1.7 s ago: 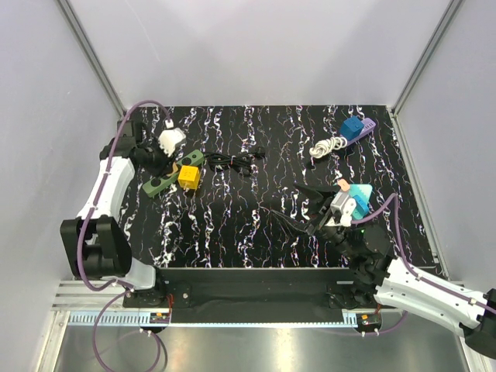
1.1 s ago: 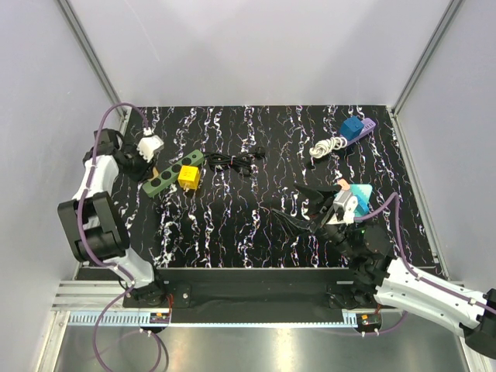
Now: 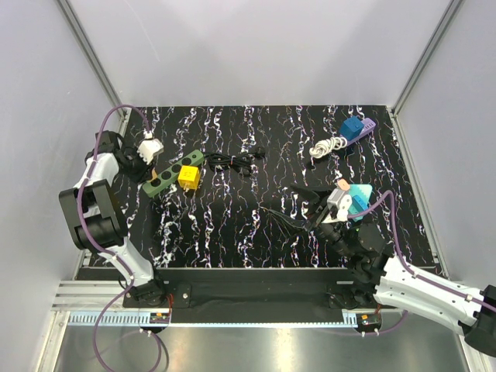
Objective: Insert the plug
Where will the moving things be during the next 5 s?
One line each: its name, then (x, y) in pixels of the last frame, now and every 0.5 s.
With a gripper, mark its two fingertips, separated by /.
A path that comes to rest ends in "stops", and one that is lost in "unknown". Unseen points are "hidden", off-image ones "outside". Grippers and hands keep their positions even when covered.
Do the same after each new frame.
robot's left gripper: (148, 172)/(152, 177) (149, 172)/(153, 176) (150, 172)/(154, 177) (151, 173)/(154, 178) (154, 174)/(157, 179) (151, 176)/(154, 181) (151, 175)/(154, 180) (151, 177)/(154, 181) (152, 178)/(155, 183) (152, 179)/(155, 184) (151, 184)/(160, 200)

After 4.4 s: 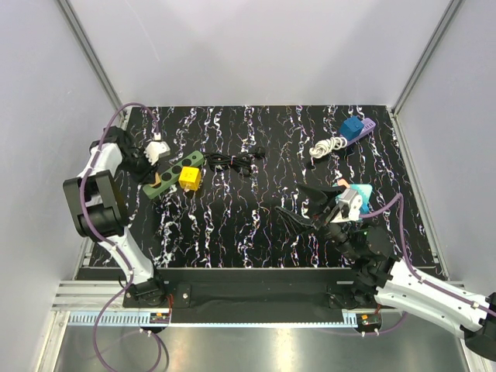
robot's left gripper: (152, 179)/(155, 184) (151, 184)/(159, 196) (148, 181)/(160, 197) (141, 171)/(158, 185) (112, 119)/(140, 118) (147, 128)/(164, 128) (162, 175)/(162, 175) (153, 178)/(153, 178) (147, 180)/(147, 180) stops

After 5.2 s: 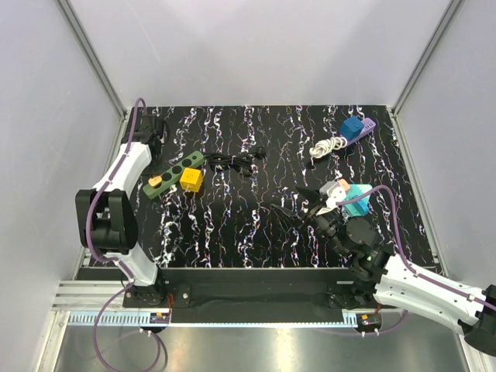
yellow cube adapter: (191, 180) (191, 180) (191, 180) (191, 180) (191, 180) (191, 180) (191, 180) (192, 180) (223, 185) (234, 192) (227, 188)
robot's left gripper: (151, 176)/(151, 176) (146, 175)/(146, 175) (139, 170)/(149, 170) (149, 164)/(149, 164) (154, 179)/(154, 179) (150, 161)/(160, 161) (181, 167)/(202, 170) (184, 179)/(199, 180) (205, 180)/(220, 182) (230, 190)/(241, 194) (220, 192)/(231, 187)
robot's right gripper: (273, 204)/(295, 186) (273, 204)/(295, 186) (272, 204)/(294, 186) (272, 203)/(294, 185) (271, 203)/(293, 185) (269, 204)/(291, 186) (267, 201)/(290, 184) (267, 201)/(290, 184) (262, 197)/(286, 181) (257, 213)/(273, 185) (225, 185)/(249, 172)

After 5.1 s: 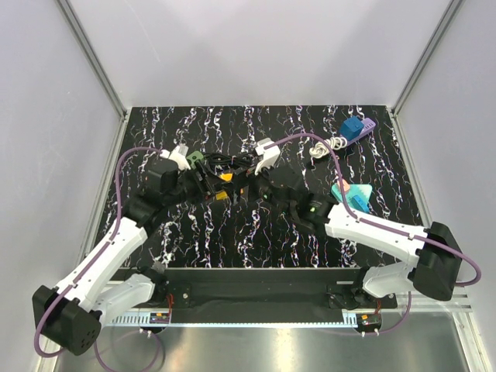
yellow cube adapter: (226, 186) (226, 184) (227, 178) (229, 174) (234, 182) (235, 194) (232, 207) (228, 220) (229, 219) (227, 216) (211, 193)
robot's left gripper: (219, 191)/(230, 184) (217, 190)/(227, 181) (217, 185)/(227, 176) (218, 181)/(228, 172) (225, 182)/(238, 187) (226, 203)/(234, 212) (229, 207)/(234, 216) (232, 203)/(234, 214) (232, 206)/(232, 216) (232, 206)/(233, 214) (223, 175)/(233, 176)
robot's right gripper: (223, 185)/(247, 173) (222, 183)/(246, 170) (221, 193)/(244, 178) (218, 184)/(233, 174) (229, 193)/(239, 178) (230, 213)/(232, 199) (232, 228)/(229, 214) (232, 232)/(227, 219) (233, 231)/(228, 218) (234, 228)/(229, 216) (244, 201)/(250, 184)

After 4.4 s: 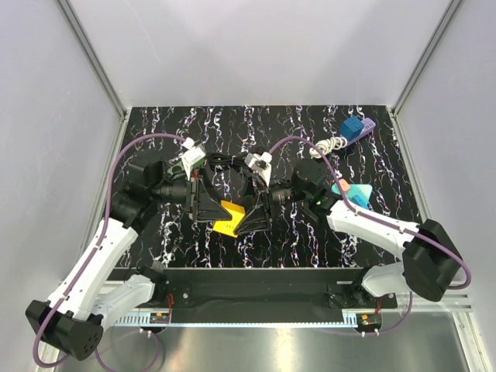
yellow cube adapter: (229, 219) (213, 196) (197, 172) (180, 149) (176, 158) (175, 160) (174, 160) stops
robot's left gripper: (232, 208)/(232, 216) (231, 185)/(238, 188) (190, 151)/(206, 142) (168, 148)/(182, 138) (163, 159)/(174, 149) (164, 162)/(176, 152) stops
robot's right gripper: (233, 229)/(228, 217) (238, 206)/(241, 189) (255, 186)/(269, 174) (255, 188)/(270, 177) (252, 190)/(267, 178) (250, 191)/(266, 178) (250, 191)/(266, 179) (250, 191)/(266, 179) (250, 191)/(266, 179) (251, 192)/(268, 180) (254, 192)/(270, 179)

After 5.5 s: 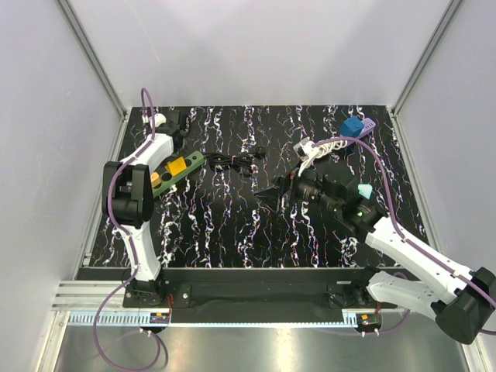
yellow cube adapter: (176, 165) (177, 166) (179, 168) (181, 170) stops
robot's left gripper: (165, 165)/(178, 157) (166, 165)/(179, 158) (168, 167)/(181, 159) (173, 173)/(189, 166) (173, 184)/(196, 176) (168, 177)/(190, 168) (168, 173)/(189, 163) (171, 170)/(186, 162) (174, 170)/(187, 163) (176, 171)/(189, 165) (177, 172)/(190, 166)
robot's right gripper: (255, 193)/(272, 180) (257, 193)/(274, 180) (261, 193)/(278, 178) (264, 194)/(281, 179) (265, 195)/(282, 181) stops

